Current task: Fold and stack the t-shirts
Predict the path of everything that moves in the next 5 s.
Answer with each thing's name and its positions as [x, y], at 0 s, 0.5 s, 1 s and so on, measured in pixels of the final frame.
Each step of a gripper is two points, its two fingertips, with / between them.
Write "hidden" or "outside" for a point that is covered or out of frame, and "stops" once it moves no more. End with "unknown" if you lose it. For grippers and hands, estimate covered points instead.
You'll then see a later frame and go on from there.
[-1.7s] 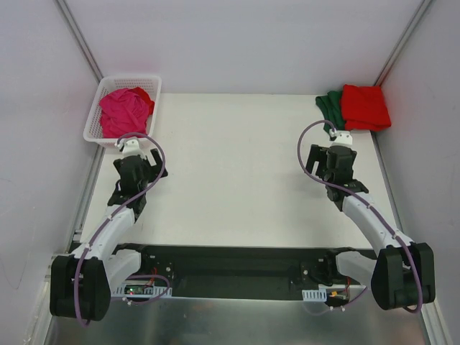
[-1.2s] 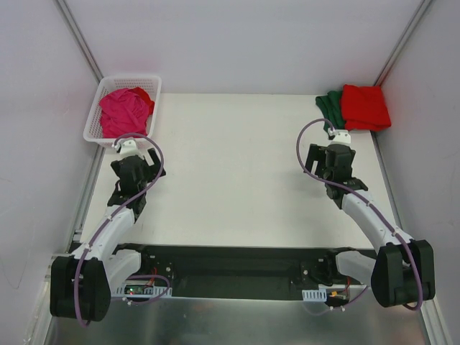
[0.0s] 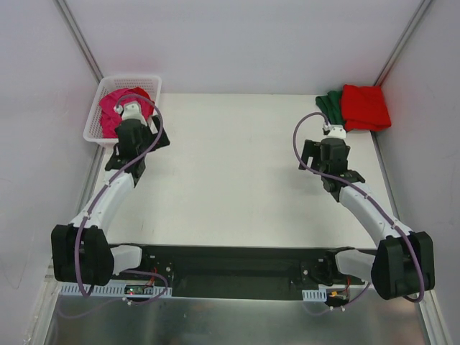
pink t-shirt: [124, 114] [124, 114] [124, 114] [124, 114] [124, 114] [124, 114] [124, 114] [124, 110] [135, 104] [175, 111] [219, 136]
robot's left gripper: [139, 139]/[164, 133] [124, 104]/[153, 103] [109, 110]/[133, 110] [120, 124]/[140, 123] [126, 121]/[141, 119] [128, 120]/[138, 119] [132, 122]/[133, 122] [126, 107]/[126, 107] [129, 55]/[129, 55] [160, 45]/[161, 45] [216, 63]/[216, 63]
robot's right gripper: [304, 159]/[328, 163] [296, 164]/[320, 167] [298, 163]/[323, 167] [299, 166]/[324, 170] [300, 168]/[325, 172] [300, 168]/[326, 171] [301, 169]/[326, 172] [300, 169]/[325, 172] [297, 170]/[322, 173] [294, 172]/[318, 174] [291, 173]/[315, 175]

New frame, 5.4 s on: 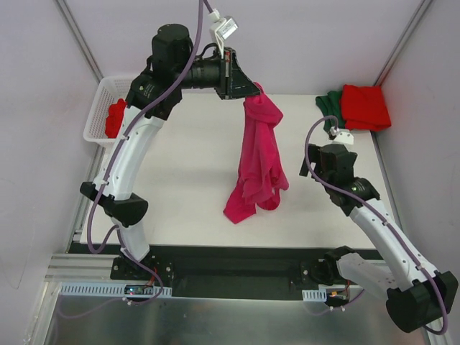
pink t-shirt: [259, 160] [257, 135] [263, 161] [250, 178] [244, 181] [244, 181] [244, 181] [244, 181] [243, 181] [241, 179] [237, 175]
robot's left gripper: [260, 88]/[261, 88] [270, 82]/[271, 82] [269, 95]/[269, 95] [218, 110]/[234, 111] [235, 142]/[251, 146] [221, 184]/[241, 191] [236, 176]/[255, 184] [240, 179]/[256, 186] [247, 180]/[247, 180] [230, 123]/[231, 123] [213, 101]/[213, 101]
robot's right gripper: [307, 164]/[333, 169] [316, 164]/[343, 171] [319, 163]/[345, 172] [318, 164]/[345, 172] [316, 164]/[342, 172] [314, 164]/[340, 172] [313, 165]/[339, 172] [313, 165]/[339, 172] [311, 167]/[337, 174] [303, 176]/[328, 182] [293, 185]/[317, 189]

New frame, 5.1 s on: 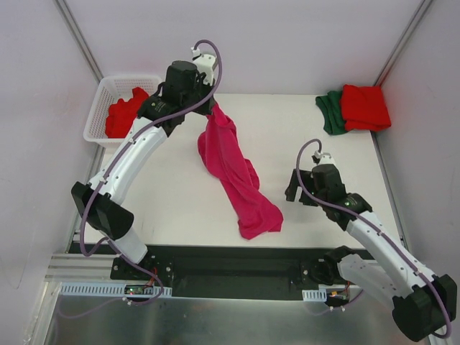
pink t-shirt: [236, 174] [234, 173] [233, 173] [232, 172] [240, 159] [247, 156] [255, 153] [257, 154] [252, 152] [261, 121] [261, 147]
robot's left gripper: [213, 101]/[214, 102] [206, 101]/[207, 101] [197, 101]/[197, 101] [195, 102]/[195, 102] [188, 100]/[188, 100] [160, 88]/[161, 88] [134, 88]/[135, 88] [114, 92]/[115, 92] [173, 75]/[173, 75] [154, 34]/[154, 34] [180, 147]/[181, 147]
robot's right gripper: [287, 192]/[310, 195] [274, 214]/[294, 214] [264, 217]/[283, 215] [268, 212]/[268, 212] [296, 159]/[296, 159] [340, 135]/[340, 135] [381, 115]/[381, 115] [400, 110]/[400, 110] [338, 101]/[338, 101] [348, 73]/[348, 73] [327, 147]/[327, 147]

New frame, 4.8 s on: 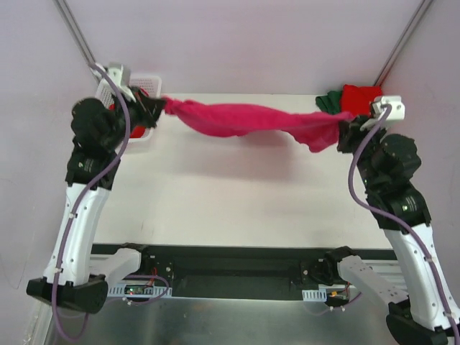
pink t-shirt: [259, 121] [261, 178] [260, 195] stops
robot's left gripper: [165, 99]/[166, 99] [183, 174]/[193, 173] [183, 164]/[201, 163] [186, 158]/[204, 159] stops
robot's right gripper: [340, 119]/[340, 119] [289, 185]/[308, 179] [290, 183]/[315, 178] [290, 162]/[315, 163] [276, 117]/[295, 116] [277, 132]/[293, 133] [275, 125]/[289, 126] [274, 127]/[287, 131] [277, 127]/[291, 132] [278, 129]/[292, 134] [277, 132]/[291, 138]

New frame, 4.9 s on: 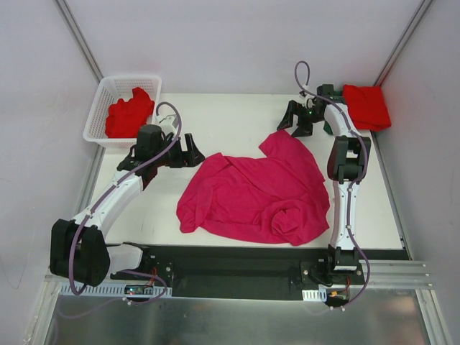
robot's right gripper: [278, 131]/[292, 137] [269, 145]/[282, 153] [258, 176]/[275, 180] [263, 147]/[283, 147] [271, 154]/[291, 154] [275, 161]/[294, 162] [281, 163]/[284, 163] [276, 162]/[287, 163] [279, 160]/[290, 163] [280, 157]/[289, 161] [282, 157]/[287, 160]

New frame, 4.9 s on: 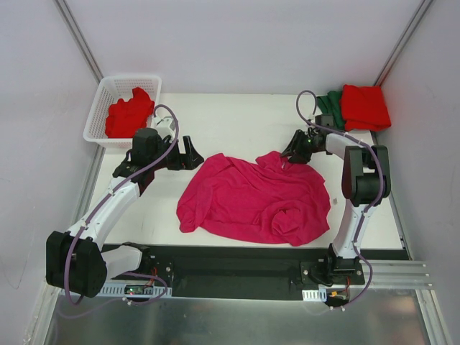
robot's left gripper: [185, 157]/[203, 158] [184, 158]/[204, 158] [197, 147]/[217, 151] [197, 149]/[216, 157] [200, 153]/[216, 161] [203, 156]/[217, 162] [206, 160]/[217, 165] [206, 157]/[215, 161] stops

